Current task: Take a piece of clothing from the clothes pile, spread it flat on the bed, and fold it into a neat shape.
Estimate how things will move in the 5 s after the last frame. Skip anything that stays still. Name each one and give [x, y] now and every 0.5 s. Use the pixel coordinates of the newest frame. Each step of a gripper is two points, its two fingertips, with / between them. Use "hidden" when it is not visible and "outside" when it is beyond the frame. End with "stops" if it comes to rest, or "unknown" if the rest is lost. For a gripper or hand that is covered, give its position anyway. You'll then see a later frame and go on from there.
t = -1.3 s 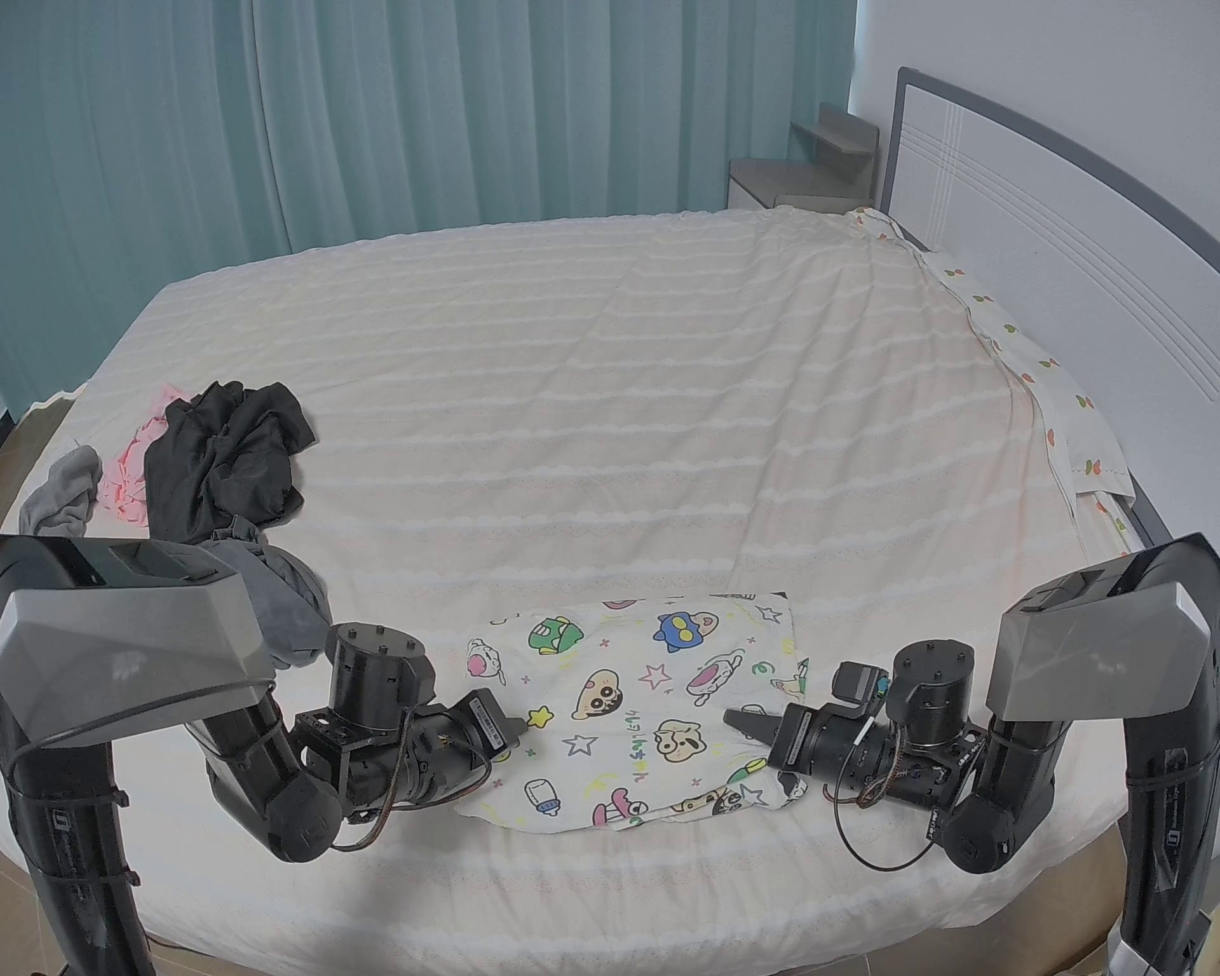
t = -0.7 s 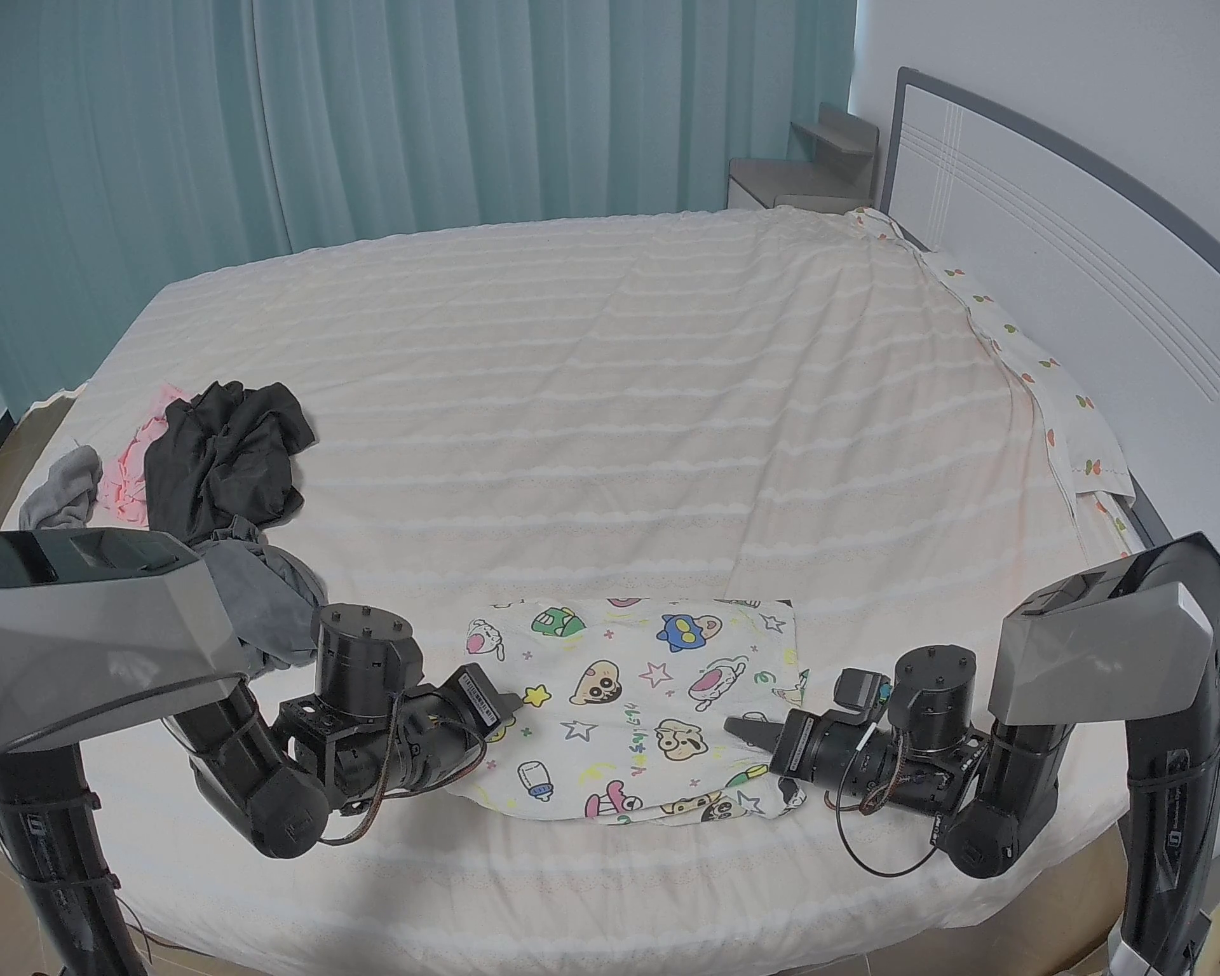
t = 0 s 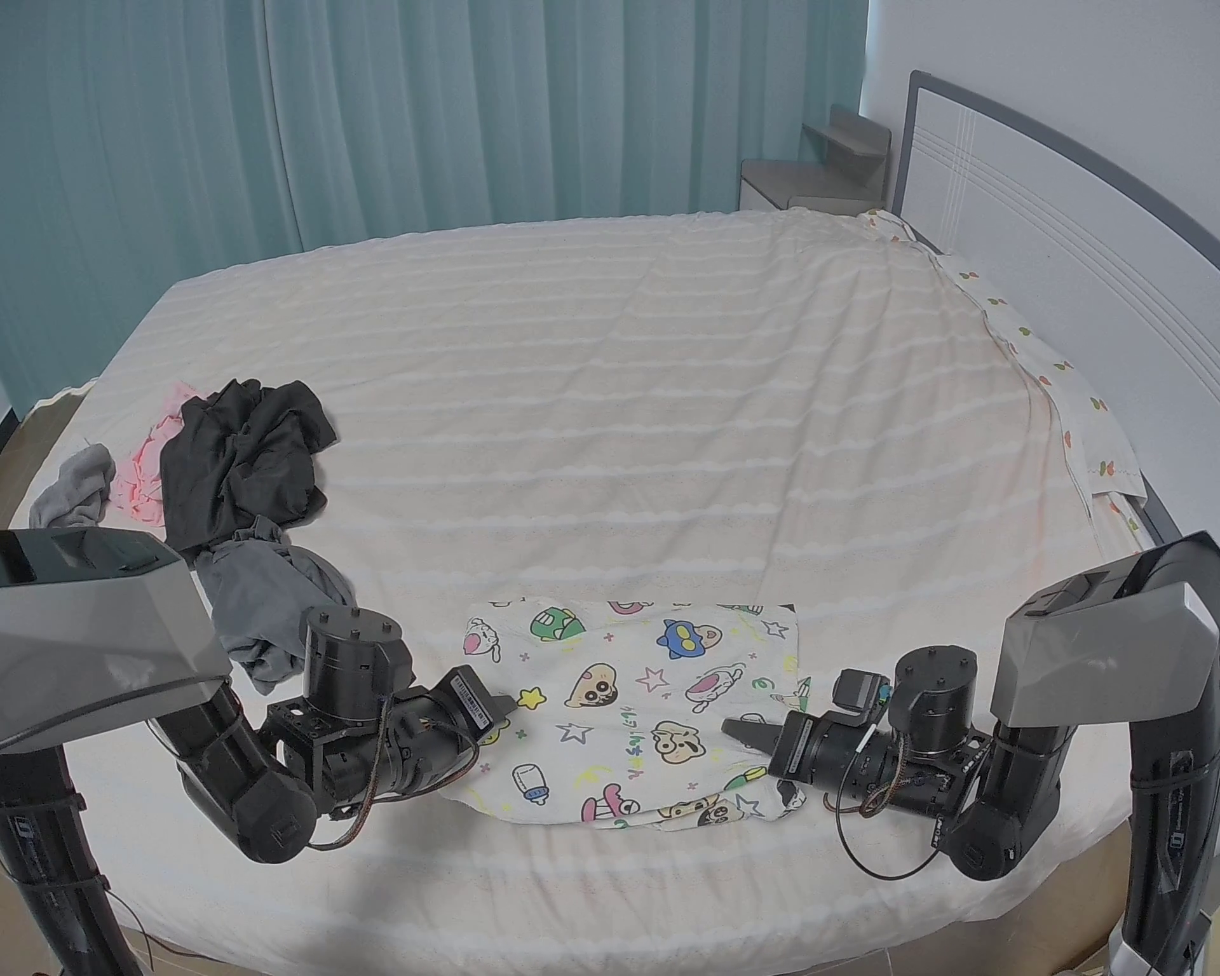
robot's left gripper: [498, 698]/[502, 695] [495, 705]/[499, 701] [497, 715]/[501, 712] [500, 721]/[504, 718] [500, 722]/[504, 719] [500, 720]/[504, 717] [498, 723]/[502, 719] [496, 728]/[500, 725] [496, 734]/[500, 731] [485, 746]/[515, 722] [436, 721]/[505, 672]
robot's right gripper: [731, 713]/[734, 714] [726, 714]/[730, 716] [726, 714]/[730, 715] [727, 717]/[731, 718] [727, 719]/[731, 720] [727, 719]/[731, 720] [727, 718]/[731, 719] [728, 720]/[732, 721] [710, 723]/[755, 736] [706, 722]/[761, 738] [765, 670]/[817, 694]

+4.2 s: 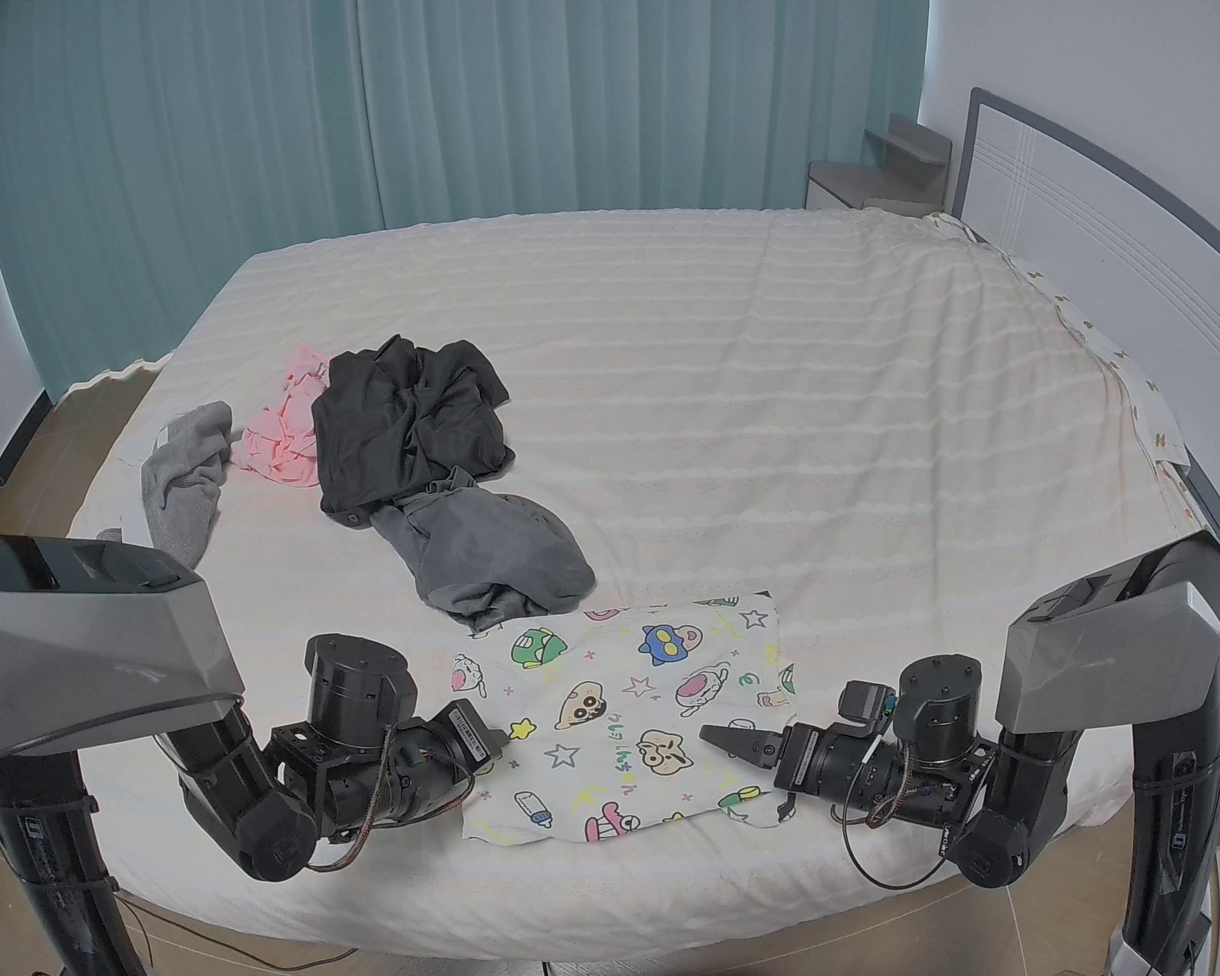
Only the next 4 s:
robot's left gripper: [497, 735]/[501, 732] [463, 755]/[528, 704] [413, 670]/[485, 622] [283, 616]/[366, 569] [57, 672]/[118, 648] outside/[13, 792] [49, 819]/[130, 861] [59, 824]/[145, 861] unknown
robot's right gripper: [705, 721]/[760, 737] [715, 720]/[771, 737] [829, 621]/[876, 650] [1029, 597]/[1057, 629] [1129, 738]/[1150, 734] [1151, 802]/[1205, 755] [1136, 823]/[1197, 767] [1131, 831]/[1193, 771] unknown

